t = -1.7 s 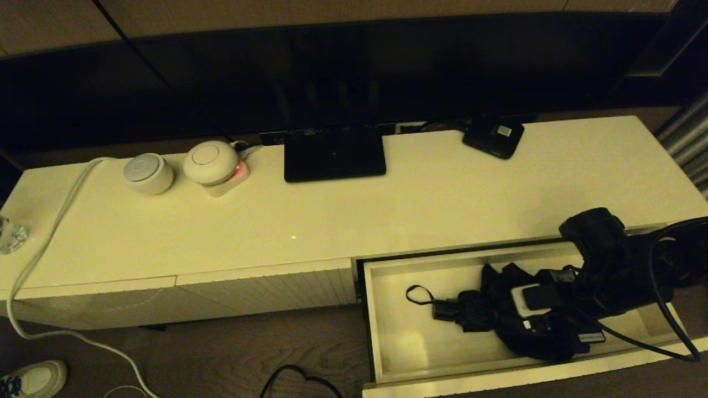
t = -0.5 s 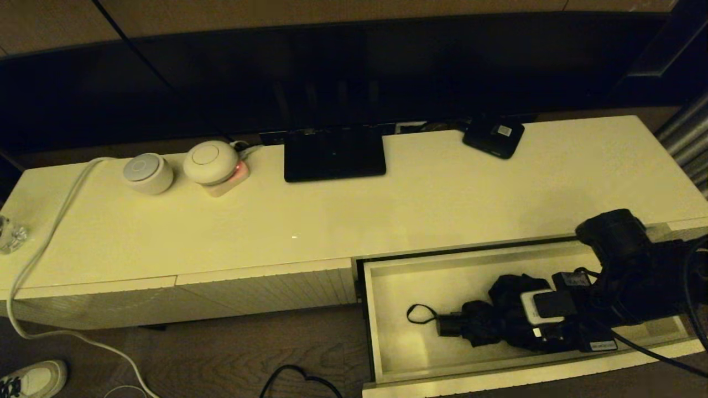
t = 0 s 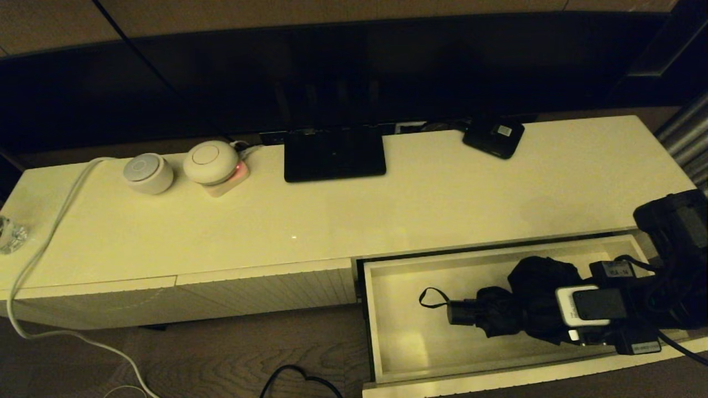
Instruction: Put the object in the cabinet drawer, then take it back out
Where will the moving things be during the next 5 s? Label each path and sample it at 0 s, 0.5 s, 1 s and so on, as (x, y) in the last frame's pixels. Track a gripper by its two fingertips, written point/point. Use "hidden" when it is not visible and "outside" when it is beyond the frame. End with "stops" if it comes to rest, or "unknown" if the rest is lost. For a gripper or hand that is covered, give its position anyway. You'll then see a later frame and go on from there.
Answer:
black folding umbrella: (537, 302) (563, 288) (569, 242) (543, 196) (532, 191) stops
robot's right gripper: (569, 314)/(569, 313) (603, 302)/(603, 300) (616, 256)/(616, 254) (576, 206)/(577, 204) (555, 198)/(555, 194) (553, 218)/(559, 178) (589, 233)/(598, 175) (615, 344)/(615, 342) outside outside outside

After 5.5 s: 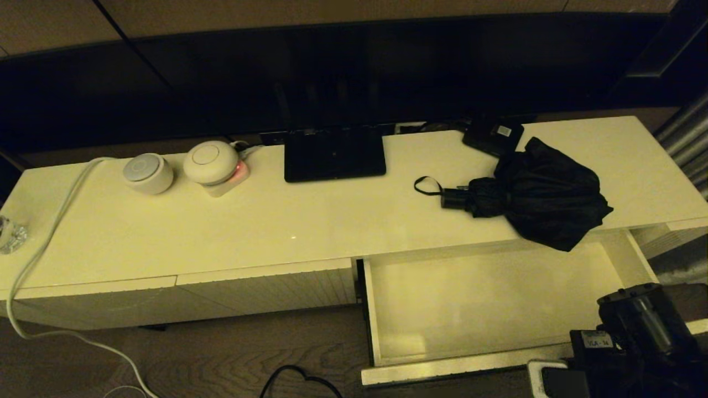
white cabinet drawer: (520, 305) (513, 283) (507, 264) (502, 250) (498, 239) (494, 229) stops
robot's right gripper: (555, 369)/(554, 368) (539, 337)/(539, 336) (522, 314)/(522, 313) (504, 294)/(505, 292) (499, 279)/(500, 278) (497, 264)/(498, 263) (497, 256)/(497, 255) (532, 279)/(533, 278) (661, 308)/(662, 307) outside outside

